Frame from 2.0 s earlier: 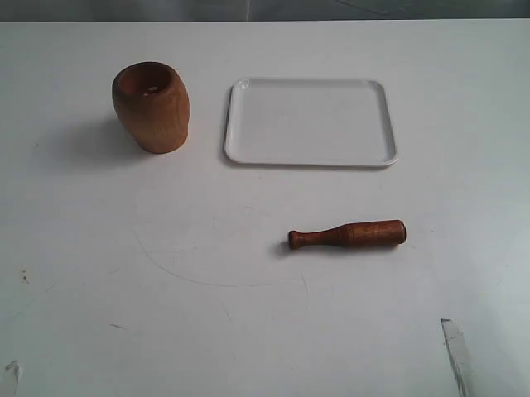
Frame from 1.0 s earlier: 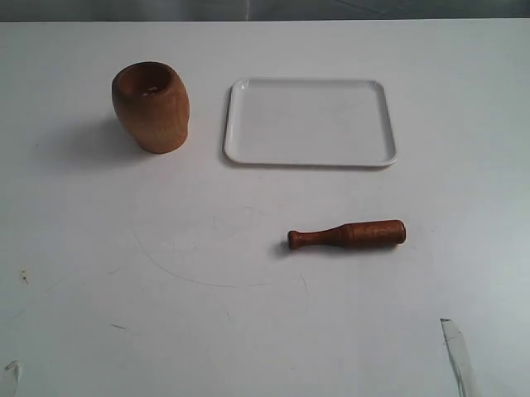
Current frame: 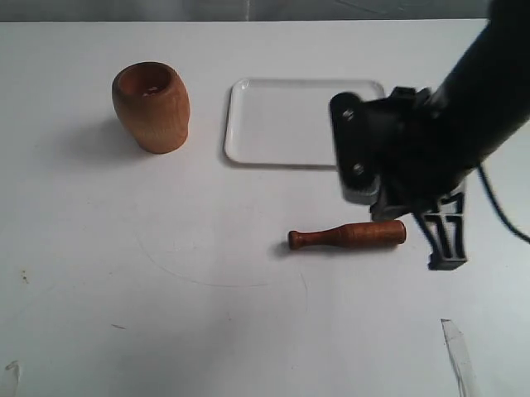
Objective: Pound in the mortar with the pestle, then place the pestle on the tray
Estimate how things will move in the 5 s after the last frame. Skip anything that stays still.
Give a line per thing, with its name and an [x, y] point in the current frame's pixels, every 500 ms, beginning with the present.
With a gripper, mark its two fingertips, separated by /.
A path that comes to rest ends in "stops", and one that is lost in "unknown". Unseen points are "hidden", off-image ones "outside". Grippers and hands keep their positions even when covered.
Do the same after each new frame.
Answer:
brown wooden pestle: [348, 235] [348, 235] [349, 236] [253, 59] [128, 21] [137, 58] [142, 47] [132, 20] hidden hidden [127, 8]
robot's right gripper: [381, 216]/[381, 216] [312, 254]/[306, 211] [313, 259]/[310, 227] [228, 56]/[240, 39] outside [123, 39]/[137, 31] [112, 12]/[128, 3] outside [117, 23]/[132, 16] outside outside

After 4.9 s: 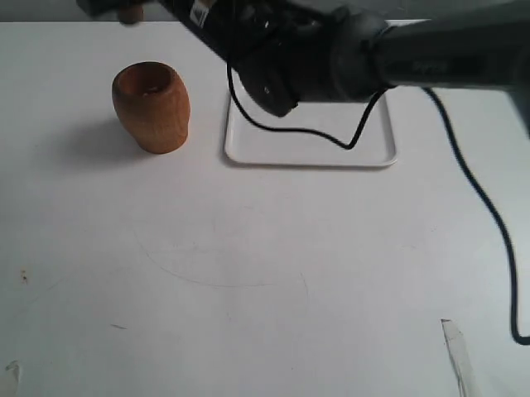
brown wooden pestle: [128, 4] [126, 22] [201, 23] [328, 11] [370, 78] [345, 111] [331, 124] [325, 131] [329, 151] stops
robot's right gripper: outside [121, 31]/[135, 25] outside outside [325, 86]/[335, 71] [309, 116]/[313, 104] [300, 116]/[303, 102] [316, 59]/[343, 7] outside outside outside

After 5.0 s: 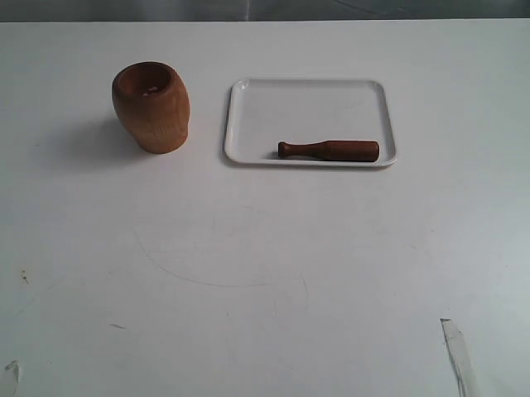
robot's right gripper: outside outside [478, 354]/[478, 354] [463, 181]/[463, 181] [456, 236]/[456, 236] outside outside outside stops

